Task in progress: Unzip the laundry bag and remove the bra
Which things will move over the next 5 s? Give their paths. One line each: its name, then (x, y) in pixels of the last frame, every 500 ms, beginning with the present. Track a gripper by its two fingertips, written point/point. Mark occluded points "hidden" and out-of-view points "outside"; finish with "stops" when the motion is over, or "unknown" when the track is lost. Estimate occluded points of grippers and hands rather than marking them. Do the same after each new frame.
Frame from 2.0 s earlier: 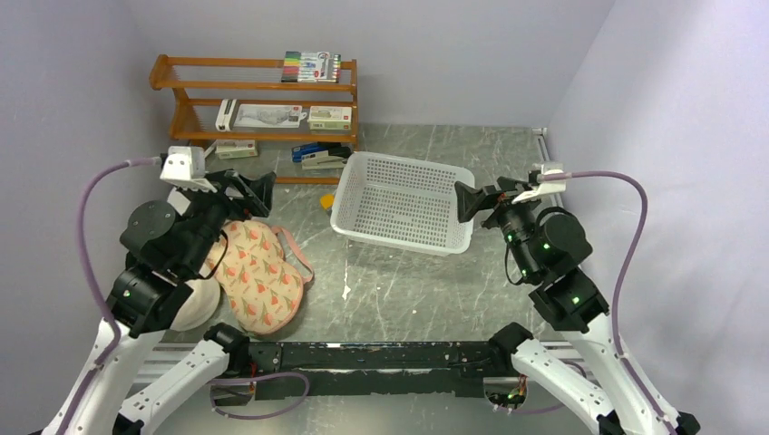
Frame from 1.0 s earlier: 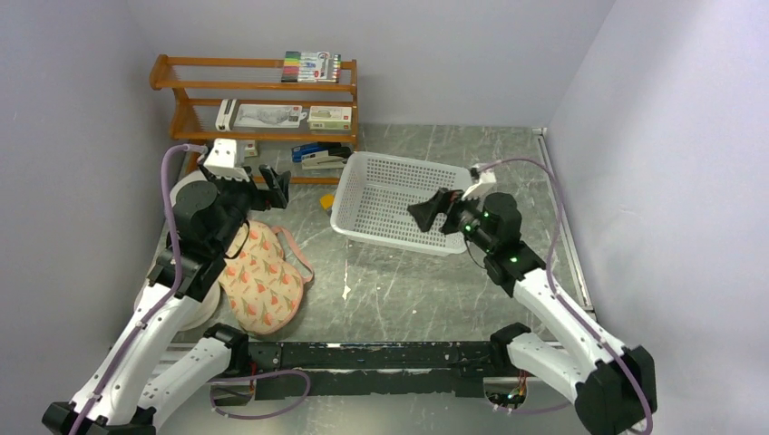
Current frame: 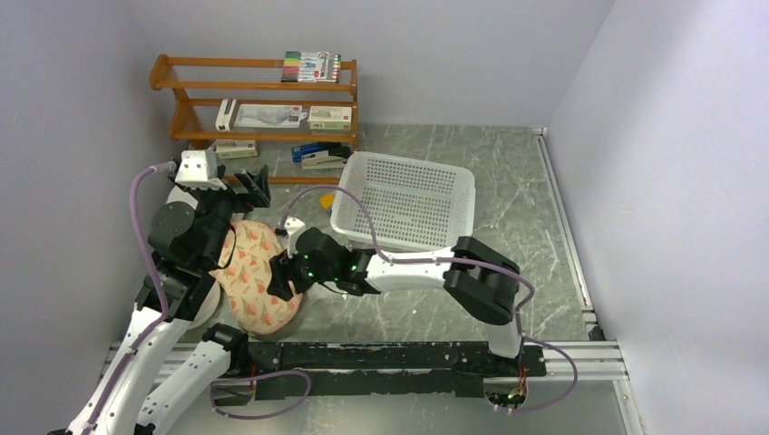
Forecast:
peach floral laundry bag: (255, 276) (263, 275) (279, 265) (284, 261) (284, 261) (283, 261) (281, 262) (279, 261) (304, 258) (321, 262) (320, 260)
robot's left gripper: (225, 165)/(265, 165) (233, 164)/(272, 166) (240, 164)/(279, 167) (253, 166)/(290, 170) (260, 169)/(297, 175) (276, 212)/(308, 220) (276, 217)/(307, 226) (278, 219)/(309, 229) (293, 223)/(321, 234) (334, 259)/(357, 283) (348, 266)/(358, 295)
robot's right gripper: (268, 291)/(283, 279) (285, 298)/(295, 291) (317, 255)/(331, 248) (324, 262)/(345, 247) (333, 297)/(353, 281) (332, 294)/(354, 286) (326, 287)/(338, 285) (329, 281)/(331, 281) (360, 269)/(361, 269) (376, 265)/(377, 265) (376, 263)/(376, 263)

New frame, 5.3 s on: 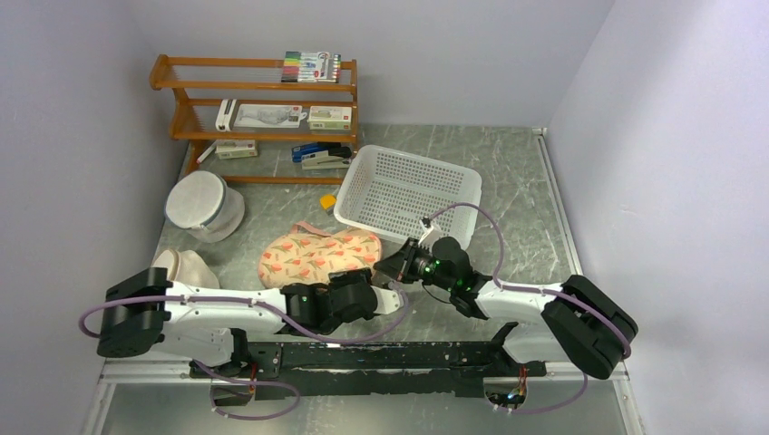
robot's left gripper: (352, 271)/(358, 293) (354, 280)/(355, 283) (354, 282)/(354, 282) (350, 270)/(350, 270) (350, 269)/(350, 269) (352, 270)/(352, 270) (352, 270)/(352, 270) (353, 270)/(353, 270) (353, 270)/(353, 270) (354, 270)/(354, 270) (352, 262)/(371, 281)
robot's right gripper: (375, 264)/(376, 264) (375, 263)/(375, 263) (378, 257)/(390, 250) (368, 282)/(381, 273) (359, 277)/(369, 271) (360, 269)/(365, 267) (364, 270)/(369, 268) (363, 271)/(365, 270) (367, 268)/(368, 268) (382, 257)/(383, 257) (371, 267)/(372, 267)

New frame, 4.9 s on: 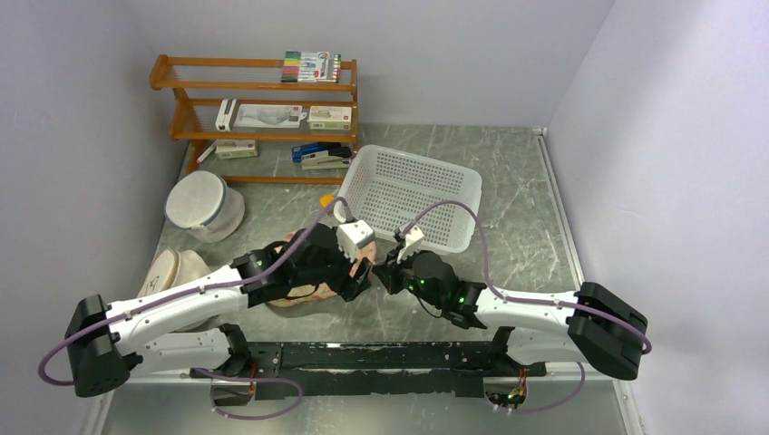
peach floral laundry bag: (320, 268) (317, 270) (317, 270) (309, 270) (305, 270) (302, 272) (304, 268) (308, 264) (314, 265) stops
robot's left gripper: (352, 263)/(370, 283) (357, 272)/(371, 279) (360, 278)/(360, 278) (349, 290)/(349, 290) (330, 293)/(349, 298) (341, 285)/(352, 288) (343, 289)/(343, 289) (335, 296)/(335, 296) (317, 297)/(338, 300) (324, 293)/(341, 295) (332, 298)/(332, 298)
robot's right gripper: (373, 266)/(373, 266) (368, 272)/(369, 272) (367, 275)/(368, 274) (372, 266)/(372, 266) (359, 282)/(359, 281) (350, 286)/(351, 285) (349, 280)/(350, 280) (358, 267)/(359, 267) (346, 294)/(347, 293) stops

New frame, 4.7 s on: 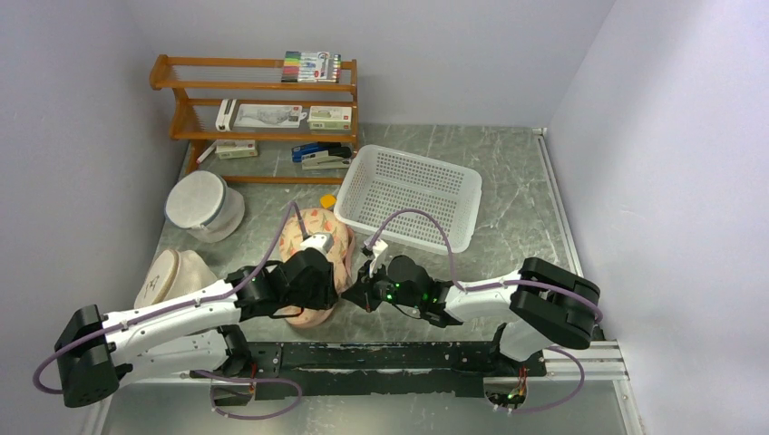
robot's left gripper: (327, 295)/(337, 297) (331, 297)/(331, 297) (319, 298)/(332, 298) (319, 286)/(348, 290) (322, 300)/(344, 304) (323, 300)/(323, 300) (297, 297)/(297, 297) (290, 291)/(312, 287) (300, 278)/(324, 276) (320, 273)/(344, 283) (335, 280)/(351, 291)
robot's right gripper: (342, 294)/(343, 294) (351, 277)/(351, 277) (345, 276)/(346, 276) (336, 286)/(336, 286) (339, 290)/(339, 290) (339, 288)/(340, 288) (348, 286)/(349, 285) (348, 294)/(348, 294) (349, 287)/(349, 287) (354, 283)/(355, 283) (356, 284)/(356, 284)

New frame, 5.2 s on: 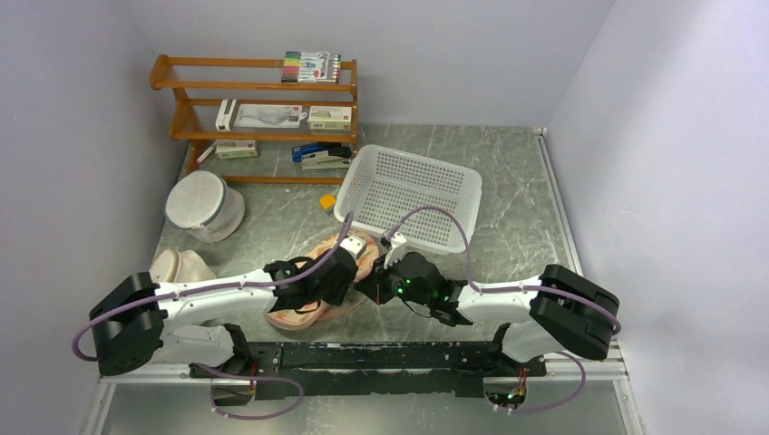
robot's left gripper: (337, 284)/(347, 290) (337, 286)/(337, 286) (327, 288)/(327, 288) (323, 283)/(350, 293) (350, 280)/(373, 294) (362, 292)/(365, 294) (348, 297)/(348, 297) (339, 292)/(362, 306) (352, 282)/(373, 293) (365, 289)/(366, 290) (354, 298)/(354, 298)
robot's right gripper: (356, 285)/(356, 284) (381, 272)/(381, 272) (383, 293)/(383, 293) (378, 292)/(379, 292) (376, 292)/(377, 292) (376, 293)/(377, 292) (386, 278)/(386, 278) (380, 284)/(381, 284) (378, 284)/(378, 284) (378, 286)/(379, 285) (373, 276)/(374, 276)

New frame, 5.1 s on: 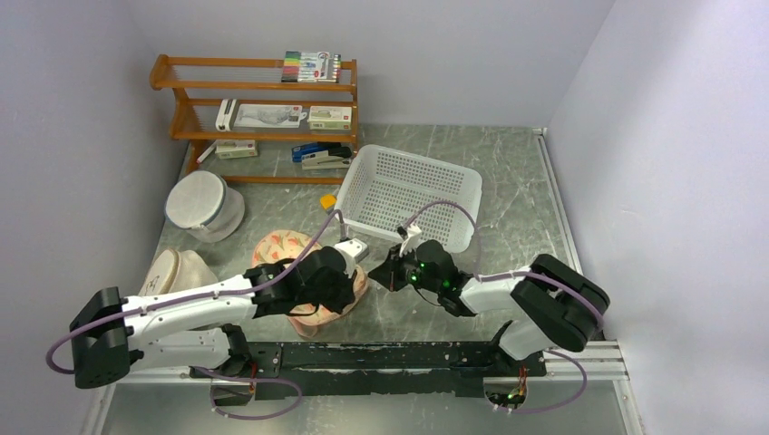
peach floral laundry bag: (309, 278) (309, 274) (314, 264) (314, 262) (315, 262) (315, 262) (315, 262) (315, 262) (315, 262) (315, 258) (316, 255)
white plastic basket: (408, 198) (408, 198) (408, 198) (408, 198) (408, 198) (420, 202) (443, 208) (449, 210) stops
robot's left gripper: (354, 299)/(354, 299) (354, 294)/(354, 294) (354, 294)/(356, 295) (346, 259)/(372, 277) (325, 165)/(359, 183) (278, 157)/(315, 169) (279, 157)/(315, 168) (252, 156)/(290, 162) (221, 153)/(261, 152) stops
robot's right gripper: (369, 273)/(370, 273) (352, 262)/(353, 261) (370, 258)/(370, 257) (362, 258)/(384, 250) (373, 228)/(405, 218) (413, 189)/(445, 193) (462, 217)/(491, 233) (386, 223)/(418, 212) (309, 297)/(323, 266) (305, 305)/(314, 283) (311, 293)/(312, 291)

